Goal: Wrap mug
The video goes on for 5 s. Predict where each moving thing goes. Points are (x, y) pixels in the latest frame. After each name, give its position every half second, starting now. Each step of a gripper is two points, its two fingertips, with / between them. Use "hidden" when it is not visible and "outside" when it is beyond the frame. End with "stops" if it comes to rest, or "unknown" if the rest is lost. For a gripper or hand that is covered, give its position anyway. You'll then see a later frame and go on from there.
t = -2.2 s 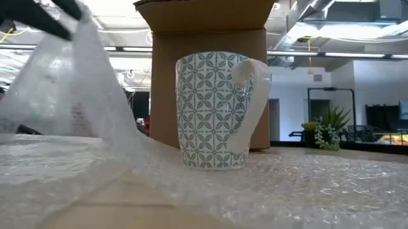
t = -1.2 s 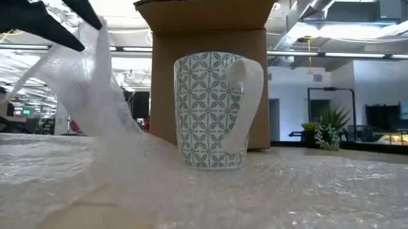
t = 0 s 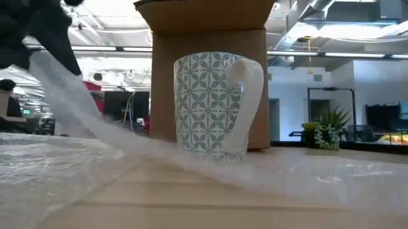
green patterned white mug: (215, 110) (215, 110) (216, 109) (217, 109) (218, 108) (220, 108) (221, 108) (221, 107) (221, 107) (221, 107) (225, 107)
clear bubble wrap sheet: (201, 151) (163, 134) (182, 140) (219, 131) (256, 121) (275, 112) (279, 108) (282, 105) (280, 102) (277, 95) (280, 99)
black robot gripper: (51, 78)/(80, 75) (142, 6)/(152, 3) (191, 31)/(203, 28) outside outside outside outside outside (255, 35)/(265, 33) (242, 25)/(252, 24) (245, 44)/(255, 43)

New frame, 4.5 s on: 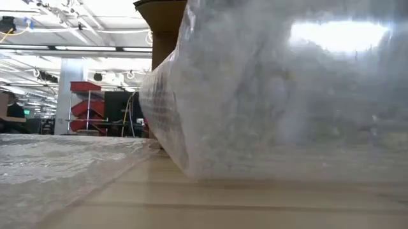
green patterned white mug: (221, 107) (225, 107) (230, 107) (238, 106) (251, 107) (253, 109) (260, 109) (269, 108) (269, 109) (269, 108) (285, 107)
clear bubble wrap sheet: (277, 95) (280, 99) (282, 103) (286, 101) (289, 101) (298, 102) (293, 104) (285, 107) (277, 107) (284, 107) (295, 108)
black robot gripper: (242, 25)/(252, 24) (245, 44)/(255, 43) (248, 62)/(258, 61) (255, 69)/(265, 68) (276, 44)/(286, 43) (260, 71)/(270, 69) (256, 75)/(266, 74) (258, 70)/(269, 68) (233, 34)/(243, 33) (269, 86)/(280, 85) (286, 111)/(296, 110)

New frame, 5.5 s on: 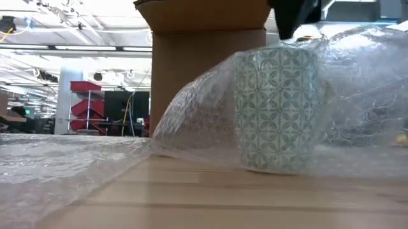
green patterned white mug: (279, 109) (300, 107) (321, 105) (337, 103) (335, 104) (336, 103) (333, 104) (330, 105) (326, 104) stops
black robot gripper: (282, 39)/(290, 38) (292, 45)/(301, 43) (302, 50)/(312, 49) (310, 62)/(321, 60) (313, 84)/(324, 83) (315, 53)/(326, 52) (311, 63)/(322, 61) (307, 72)/(319, 71) (308, 92)/(319, 90) (312, 71)/(323, 70) (316, 84)/(327, 83)

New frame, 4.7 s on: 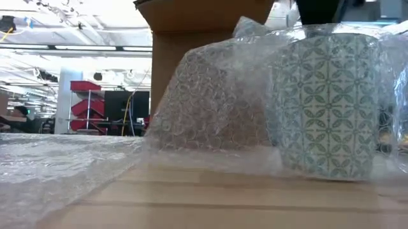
black robot gripper: (314, 51)/(324, 50) (318, 107)/(329, 105) (297, 41)/(306, 41) (314, 108)/(324, 107) (328, 39)/(339, 39) (299, 40)/(309, 38) (269, 40)/(280, 37) (312, 30)/(321, 29) (320, 95)/(331, 94) (318, 35)/(328, 34) (299, 20)/(309, 18)

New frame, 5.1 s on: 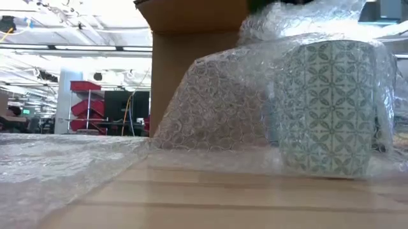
green patterned white mug: (326, 108) (333, 106) (333, 106) (333, 106) (333, 106) (333, 106) (333, 106) (333, 106) (334, 106) (339, 106) (348, 106)
clear bubble wrap sheet: (293, 104) (303, 107) (302, 108) (301, 109) (300, 109) (300, 109) (300, 109) (300, 109) (303, 105) (306, 107) (311, 115)
black robot gripper: (295, 20)/(305, 19) (335, 80)/(346, 78) (297, 56)/(307, 54) (259, 32)/(268, 30) (221, 9)/(229, 6) (283, 19)/(292, 15) (296, 89)/(307, 88) (300, 89)/(310, 88) (330, 40)/(341, 39) (349, 59)/(360, 58) (339, 48)/(350, 47)

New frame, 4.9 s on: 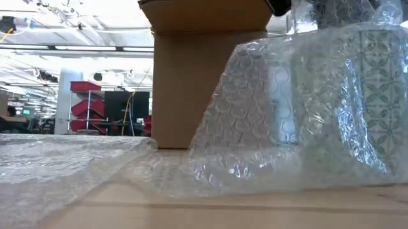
green patterned white mug: (348, 106) (348, 106) (355, 104) (359, 103) (362, 103) (363, 103) (363, 104) (354, 103) (326, 109) (339, 106) (336, 113)
clear bubble wrap sheet: (311, 115) (311, 115) (315, 121) (317, 124) (318, 126) (319, 128) (319, 128) (312, 127) (296, 159) (304, 156) (306, 156)
black robot gripper: (341, 54)/(352, 53) (330, 25)/(341, 24) (349, 85)/(360, 84) (353, 104)/(364, 103) (351, 107)/(364, 105) (351, 108)/(363, 107) outside (363, 70)/(389, 69) (338, 89)/(370, 89) (333, 86)/(349, 85) (330, 89)/(341, 89)

